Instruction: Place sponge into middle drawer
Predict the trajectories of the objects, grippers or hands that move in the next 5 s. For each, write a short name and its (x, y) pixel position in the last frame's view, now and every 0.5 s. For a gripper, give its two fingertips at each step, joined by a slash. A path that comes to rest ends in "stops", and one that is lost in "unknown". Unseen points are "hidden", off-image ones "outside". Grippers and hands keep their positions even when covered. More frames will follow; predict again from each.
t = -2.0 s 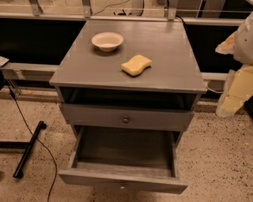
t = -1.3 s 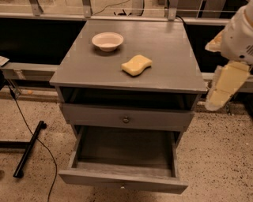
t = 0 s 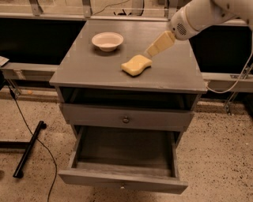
yellow sponge: (136, 65) (136, 65) (136, 65) (136, 65) (136, 65) (135, 65) (132, 66) (130, 65) (130, 61) (134, 58) (142, 60)
robot gripper: (146, 55)/(168, 28) (138, 61)/(160, 36) (130, 66)/(151, 43) (129, 68)/(150, 45) (126, 73)/(147, 50) (127, 74)/(140, 57) (128, 74)/(135, 60) (128, 73)/(134, 59) (130, 68)/(136, 55) (134, 66)/(140, 53) (143, 68)/(150, 55)

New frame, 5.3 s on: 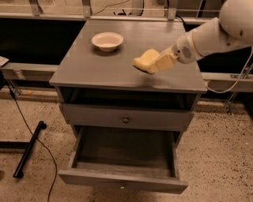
yellow sponge: (147, 61) (156, 75) (164, 86) (162, 104) (159, 125) (155, 140) (157, 142) (159, 145) (157, 149) (154, 153) (153, 156)
robot gripper: (149, 70)/(156, 56) (157, 87)/(165, 68) (166, 101)/(174, 75) (165, 118)/(171, 94) (162, 138)/(167, 115) (159, 153)/(163, 129) (160, 155)/(165, 132) (160, 158)/(166, 136) (159, 161)/(164, 140) (156, 165)/(161, 144) (155, 167)/(159, 147)

